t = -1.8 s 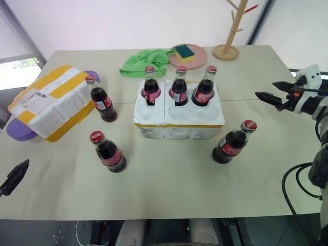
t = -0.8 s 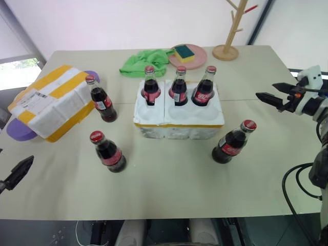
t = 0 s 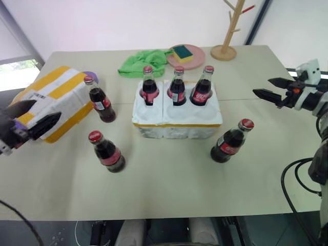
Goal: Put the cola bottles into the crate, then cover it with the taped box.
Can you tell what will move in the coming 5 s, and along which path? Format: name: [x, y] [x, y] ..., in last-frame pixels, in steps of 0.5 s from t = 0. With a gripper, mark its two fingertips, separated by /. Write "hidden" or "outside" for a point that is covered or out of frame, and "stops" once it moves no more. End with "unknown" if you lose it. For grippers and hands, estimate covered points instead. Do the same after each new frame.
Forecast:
glass cola bottle: [100, 101] [97, 102] [94, 103] [93, 104] [93, 104] [96, 102] [98, 101] [97, 101] [95, 93] [92, 84] [102, 75]
glass cola bottle: [108, 153] [105, 154] [102, 154] [101, 154] [101, 154] [103, 153] stops
glass cola bottle: [231, 142] [227, 141] [224, 139] [222, 138] [222, 138] [224, 139] [227, 139] stops
white foam box with yellow tape: [53, 104] [49, 106] [45, 108] [44, 109] [44, 109] [47, 107] [51, 105] stops
left gripper: [36, 100]/[61, 113] [59, 116]/[78, 129] [65, 121]/[82, 136] [64, 114]/[83, 127] [69, 107]/[88, 116] [76, 103]/[95, 111] [83, 97]/[101, 105] [92, 98]/[110, 107] [93, 89]/[110, 98] [94, 79]/[111, 88] [105, 69]/[121, 80]
right gripper: [268, 80]/[252, 90] [267, 81]/[253, 92] [267, 81]/[252, 91] [267, 80]/[252, 90] [259, 77]/[250, 91] [245, 73]/[245, 92] [237, 71]/[241, 92] [238, 71]/[242, 92] [238, 72]/[243, 93] [238, 73]/[244, 95] [239, 74]/[245, 96]

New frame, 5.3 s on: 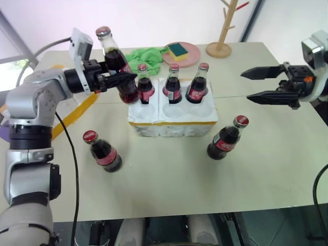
glass cola bottle: [119, 69] [126, 64] [136, 81] [141, 91] [144, 101] stops
left gripper: [121, 63]/[137, 75] [128, 60]/[143, 72] [141, 75]/[152, 90] [144, 82]/[152, 99] [137, 84]/[146, 105] [100, 78]/[116, 98] [58, 104]/[81, 122] [69, 141]/[90, 161] [87, 141]/[105, 161] [103, 139]/[120, 158] [108, 137]/[125, 153]
right gripper: [240, 75]/[247, 97] [246, 77]/[251, 99] [247, 76]/[252, 98] [248, 75]/[251, 96] [247, 75]/[251, 96] [245, 76]/[248, 96] [244, 75]/[247, 93] [245, 72]/[247, 91] [245, 76]/[249, 97] [244, 81]/[250, 102] [240, 83]/[250, 105]

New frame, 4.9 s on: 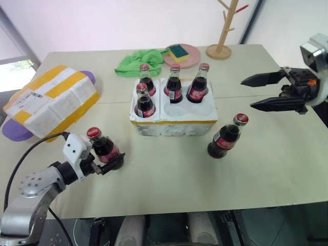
glass cola bottle: [106, 150] [107, 146] [114, 112] [140, 97] [166, 82] [176, 77] [175, 81] [182, 86] [182, 86] [179, 100] [179, 101]
white foam box with yellow tape: [51, 103] [53, 101] stops
left gripper: [108, 137]/[125, 153] [109, 137]/[126, 150] [122, 107]/[139, 129] [145, 95]/[162, 113] [169, 83]/[184, 97] [179, 79]/[193, 92] [177, 83]/[192, 96] [183, 87]/[198, 98] [180, 87]/[196, 97] [177, 87]/[195, 101] [169, 64]/[189, 79]

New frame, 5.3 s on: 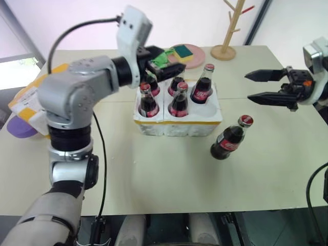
glass cola bottle: [231, 139] [231, 139] [230, 138] [229, 138] [230, 138] [230, 138] [229, 137] [227, 134] [229, 118] [221, 107] [213, 96]
left gripper: [165, 50]/[186, 66] [141, 63]/[154, 87] [130, 90]/[138, 115] [134, 94]/[143, 119] [137, 96]/[145, 121] [141, 103]/[148, 129] [145, 107]/[151, 134] [146, 108]/[152, 135] [146, 108]/[152, 135] [144, 107]/[152, 134] [143, 107]/[152, 133]
right gripper: [244, 76]/[247, 97] [261, 72]/[259, 91] [273, 94]/[269, 112] [260, 117]/[255, 134] [244, 126]/[239, 144] [234, 130]/[226, 148] [229, 131]/[219, 145] [228, 129]/[218, 142] [231, 115]/[220, 127] [221, 105]/[211, 117] [212, 95]/[203, 108]

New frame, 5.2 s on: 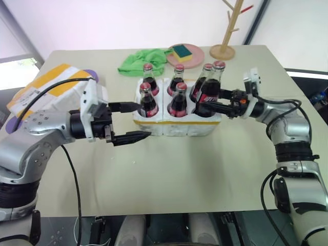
glass cola bottle: [148, 102] [147, 102] [148, 102] [148, 102] [147, 102] [143, 104] [140, 103] stops
glass cola bottle: [210, 92] [206, 102] [206, 102] [206, 102] [206, 103] [202, 103] [199, 102] stops
white foam box with yellow tape: [53, 101] [53, 101] [53, 101] [54, 101] [52, 102] [46, 104] [44, 105] [44, 105] [42, 100] [43, 72] [51, 31]
left gripper: [142, 107]/[152, 133] [132, 103]/[143, 128] [82, 90]/[99, 106] [30, 108]/[35, 106] [17, 128]/[23, 129] [16, 127]/[24, 137] [16, 123]/[28, 136] [18, 122]/[29, 131] [18, 115]/[28, 124] [11, 87]/[20, 97] [3, 45]/[11, 57]
right gripper: [209, 91]/[200, 104] [207, 91]/[198, 110] [221, 76]/[218, 99] [228, 66]/[227, 90] [227, 65]/[226, 88] [228, 66]/[226, 89] [228, 67]/[227, 89] [229, 66]/[227, 88] [230, 65]/[227, 87] [233, 66]/[231, 89] [238, 69]/[237, 91]

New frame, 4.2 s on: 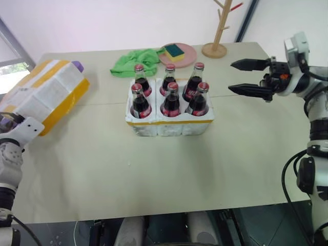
white foam box with yellow tape: [38, 97] [46, 56] [89, 30] [154, 43] [173, 67] [173, 78] [171, 82] [170, 85] [172, 84] [175, 84] [176, 84]
left gripper: [15, 112]/[26, 121] [7, 70]/[17, 81] [35, 38]/[42, 50] [92, 42]/[97, 54] [114, 59]/[118, 69] [117, 69]/[120, 79] [115, 77]/[119, 87] [114, 82]/[118, 95] [94, 80]/[104, 99] [78, 62]/[96, 85] [109, 21]/[129, 37]
right gripper: [230, 65]/[228, 87] [235, 67]/[234, 90] [240, 76]/[239, 98] [241, 85]/[240, 105] [239, 86]/[237, 105] [239, 87]/[236, 106] [238, 90]/[236, 108] [238, 94]/[236, 112] [238, 97]/[236, 115] [239, 100]/[237, 118] [237, 101]/[235, 120]

